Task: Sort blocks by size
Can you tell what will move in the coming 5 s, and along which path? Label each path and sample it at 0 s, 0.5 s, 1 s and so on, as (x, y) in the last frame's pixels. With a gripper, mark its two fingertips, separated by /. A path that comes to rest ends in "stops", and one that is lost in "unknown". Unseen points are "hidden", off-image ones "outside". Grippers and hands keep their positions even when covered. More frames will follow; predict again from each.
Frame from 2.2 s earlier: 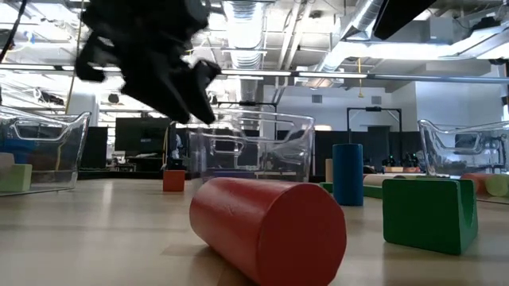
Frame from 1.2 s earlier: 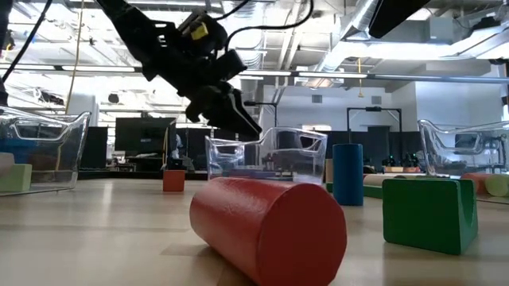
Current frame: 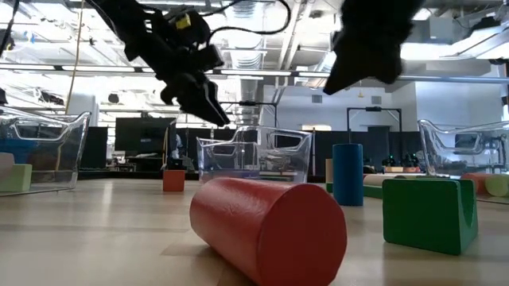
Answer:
clear plastic bin with small blocks: (254, 157) (254, 157) (254, 157) (253, 159) (252, 160) (236, 160) (224, 160) stops
robot's left gripper: (226, 124)/(222, 126) (214, 124)/(210, 125) (199, 107)/(194, 103) (187, 63)/(177, 55) (169, 71)/(158, 63) (155, 80)/(142, 72) (136, 117)/(123, 113) (152, 101)/(135, 95) (176, 108)/(159, 104) (194, 139)/(176, 137) (211, 124)/(194, 121)
robot's right gripper: (327, 92)/(331, 77) (263, 109)/(268, 97) (230, 125)/(234, 116) (239, 162)/(242, 153) (257, 172)/(260, 164) (270, 173)/(275, 164) (269, 161)/(273, 153) (295, 54)/(293, 56) (370, 10)/(353, 21) (398, 41)/(384, 47) (361, 100)/(363, 99)

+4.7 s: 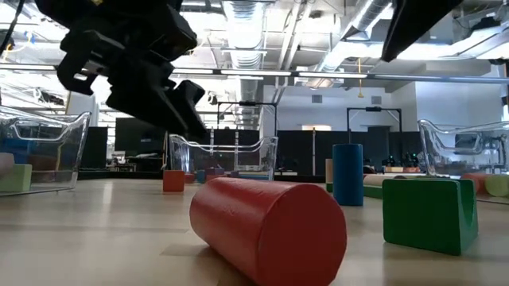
natural wood cylinder: (385, 185) (385, 185) (384, 185) (383, 185) (377, 185) (368, 186) stops
robot's left gripper: (202, 135)/(184, 133) (210, 124)/(194, 120) stops
robot's right gripper: (389, 58)/(382, 61) (375, 152)/(379, 147) (370, 178)/(379, 174) (373, 184)/(385, 180) (340, 171)/(353, 169) (350, 168)/(361, 164) (384, 170)/(394, 164) (399, 157)/(408, 152) (332, 137)/(336, 134) (321, 161)/(321, 159) (324, 190)/(322, 187)

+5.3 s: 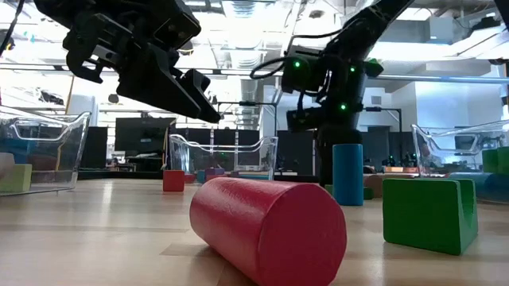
flat green rectangular block: (333, 188) (333, 188) (336, 184) (338, 183) (339, 183) (335, 162) (318, 110) (295, 68) (285, 45) (276, 26) (273, 27)
robot's left gripper: (214, 119)/(198, 115) (214, 119)/(197, 116) (213, 121)/(196, 117) (210, 124)/(193, 121) (210, 125)/(193, 121) (215, 121)/(197, 120) (225, 106)/(208, 110) (255, 31)/(245, 37) (263, 24)/(262, 23) (269, 23)/(268, 17) (270, 13)/(270, 10)
robot's right gripper: (328, 198)/(326, 194) (326, 195)/(323, 190) (337, 195)/(335, 190) (351, 196)/(348, 191) (357, 196)/(355, 193) (352, 181)/(350, 180) (314, 111)/(312, 113) (302, 84)/(299, 88) (282, 58)/(282, 60) (269, 42)/(270, 44) (269, 42)/(270, 44)

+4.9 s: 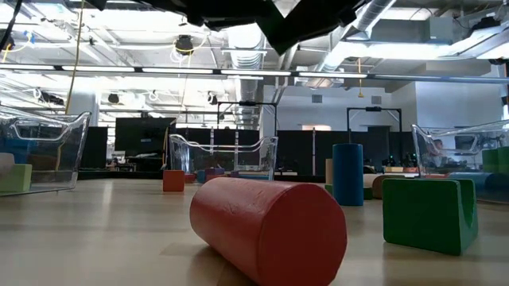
flat green rectangular block: (274, 27) (273, 28) (261, 23) (240, 40) (231, 100) (235, 139) (223, 159) hidden hidden hidden hidden
robot's left gripper: (270, 14)/(270, 10) (270, 13)/(270, 11) (258, 10)/(257, 9) (237, 29)/(238, 30) (230, 92)/(232, 92) (234, 130)/(236, 131) (226, 135)/(230, 136) (236, 115)/(241, 116) (220, 58)/(218, 52) outside (122, 1)/outside
robot's right gripper: (269, 42)/(270, 44) (269, 42)/(270, 44) (284, 66)/(288, 65) (302, 73)/(305, 74) (311, 62)/(311, 66) (314, 61)/(314, 65) (314, 61)/(314, 66) (324, 77)/(324, 75) (346, 101)/(348, 95) (341, 106)/(346, 99) (340, 117)/(347, 109)

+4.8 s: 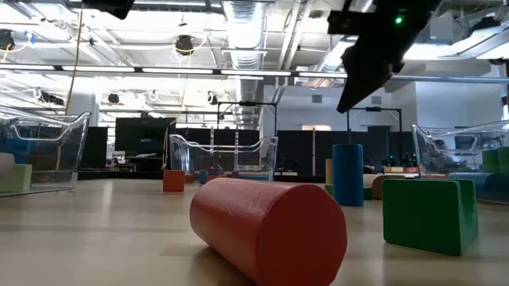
large red cylinder: (266, 226) (266, 226) (266, 226) (266, 226) (266, 226) (266, 226) (276, 227) (293, 228) (294, 228) (296, 227) hidden
robot's left gripper: (124, 1)/outside outside (159, 40)/(139, 26) (153, 27)/(104, 5) (220, 94)/(162, 76) (250, 167)/(165, 165) (272, 164)/(189, 166) (282, 209)/(198, 214) (275, 212)/(211, 216) (274, 214)/(225, 219) (260, 187)/(225, 187)
robot's right gripper: (338, 111)/(345, 104) (346, 136)/(353, 127) (342, 155)/(346, 149) (350, 151)/(352, 147) (360, 145)/(361, 144) (387, 118)/(381, 126) (374, 116)/(371, 123) (379, 111)/(374, 119) (378, 110)/(373, 119) (378, 110)/(373, 119) (395, 106)/(385, 115)

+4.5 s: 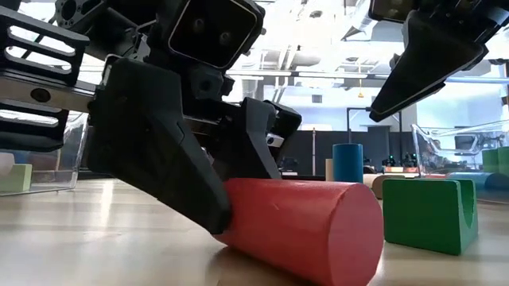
robot's left gripper: (274, 214)/(225, 219) (260, 187)/(225, 187) (233, 36)/(208, 26) outside outside outside outside outside outside outside outside
robot's right gripper: (378, 110)/(373, 119) (395, 106)/(385, 115) outside outside outside outside outside outside outside outside outside

